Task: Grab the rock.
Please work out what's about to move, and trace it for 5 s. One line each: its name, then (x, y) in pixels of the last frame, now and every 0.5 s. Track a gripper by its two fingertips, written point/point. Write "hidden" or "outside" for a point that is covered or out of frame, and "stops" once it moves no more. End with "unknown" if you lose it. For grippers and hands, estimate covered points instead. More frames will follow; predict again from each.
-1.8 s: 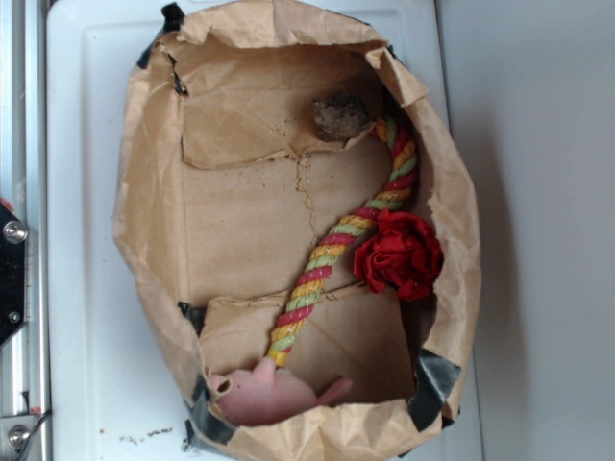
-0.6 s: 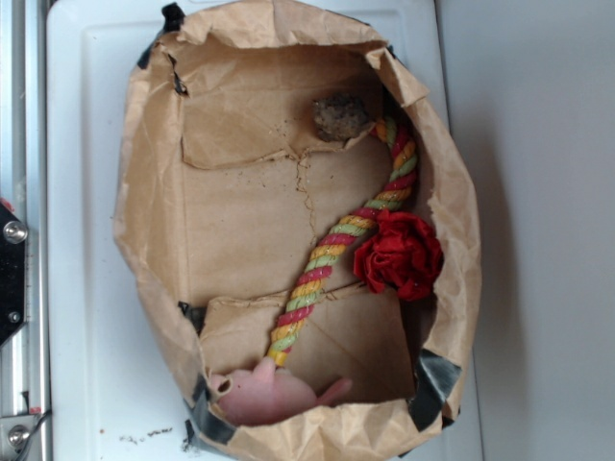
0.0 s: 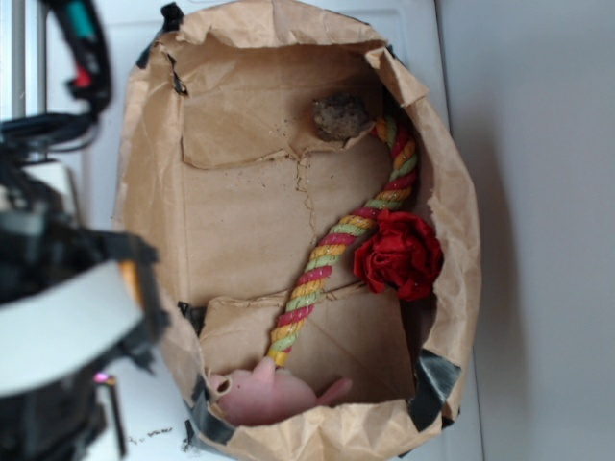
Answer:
black robot gripper: (58, 370)/(43, 269) (220, 316)/(209, 216) (286, 289)/(269, 192) (315, 269)/(293, 175) (323, 252)/(296, 161) (328, 214)/(291, 125) (322, 178)/(276, 94) (336, 163)/(288, 86) (352, 157)/(306, 83) (347, 162)/(304, 86) (351, 158)/(307, 86)

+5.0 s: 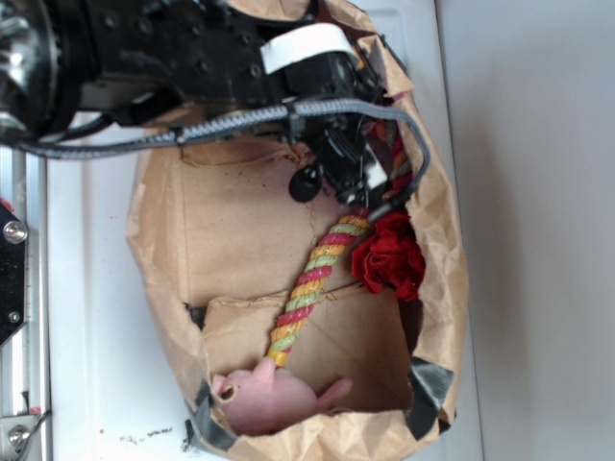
black robot gripper: (351, 158)/(307, 86) (353, 154)/(307, 85) (352, 157)/(307, 86) (342, 158)/(304, 83) (343, 152)/(305, 82) (348, 146)/(307, 82) (348, 146)/(307, 82) (352, 143)/(308, 77) (351, 133)/(307, 62) (348, 114)/(304, 46) (332, 110)/(288, 43)

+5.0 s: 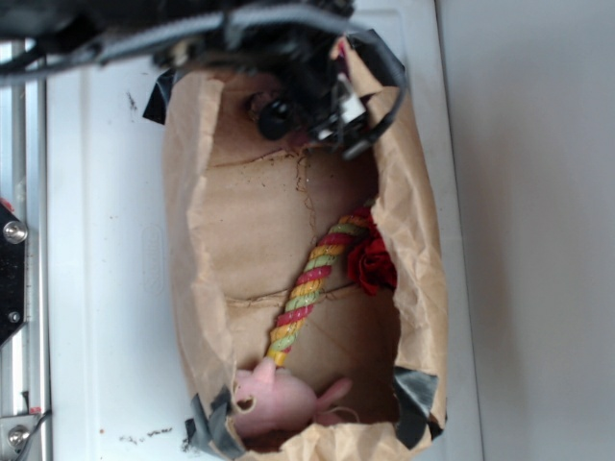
black robot gripper: (332, 110)/(288, 43) (318, 112)/(278, 41) (305, 113)/(268, 39) (303, 118)/(268, 41) (307, 125)/(274, 46) (312, 132)/(280, 50) (309, 140)/(279, 55) (292, 161)/(262, 70) (283, 178)/(259, 82) (286, 194)/(267, 98) (295, 184)/(281, 91)

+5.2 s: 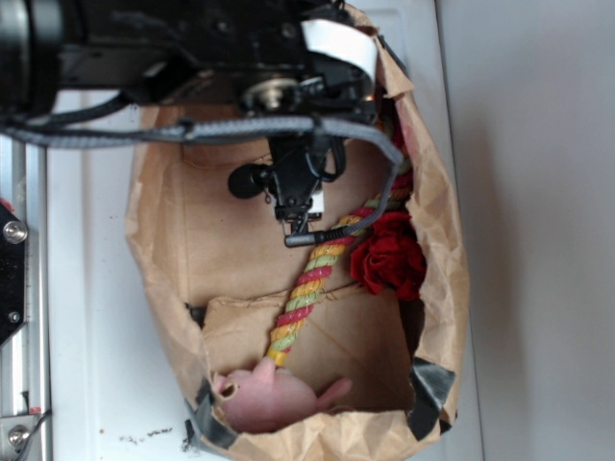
black robot gripper: (300, 178)/(286, 86) (301, 165)/(290, 77) (309, 161)/(298, 77) (298, 163)/(296, 77) (296, 163)/(296, 77) (298, 158)/(298, 74) (300, 154)/(300, 72) (276, 158)/(284, 68) (239, 168)/(253, 72) (213, 182)/(231, 82) (245, 203)/(258, 106)

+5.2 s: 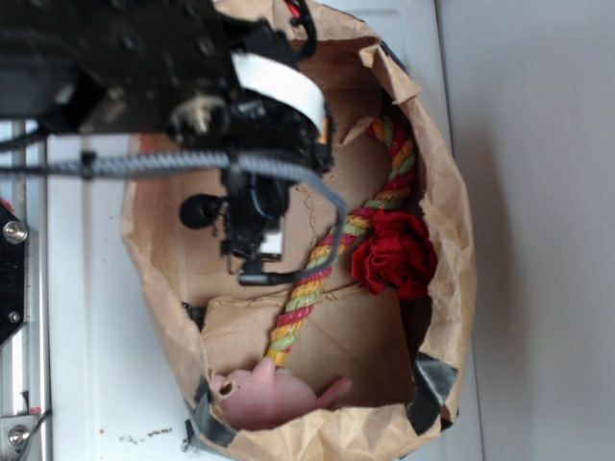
black robot gripper: (258, 211)/(269, 115) (280, 209)/(287, 113) (289, 195)/(296, 103) (297, 182)/(304, 92) (306, 168)/(312, 82) (317, 160)/(315, 78) (319, 156)/(315, 77) (303, 151)/(301, 76) (286, 146)/(286, 75) (283, 147)/(283, 76) (280, 148)/(280, 77)

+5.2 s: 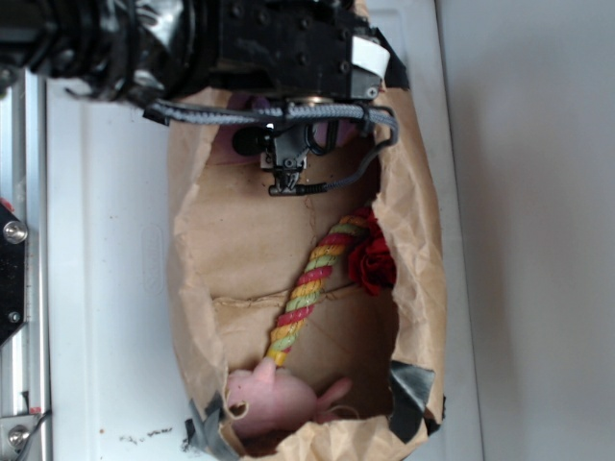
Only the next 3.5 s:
brown rock: (272, 109) hidden hidden hidden hidden hidden (190, 123) (195, 143)
black robot gripper: (279, 149)/(279, 77) (281, 144)/(282, 77) (275, 144)/(279, 79) (270, 131)/(274, 92) (257, 132)/(261, 94) (218, 134)/(215, 92) (202, 146)/(192, 99) (209, 167)/(197, 117)

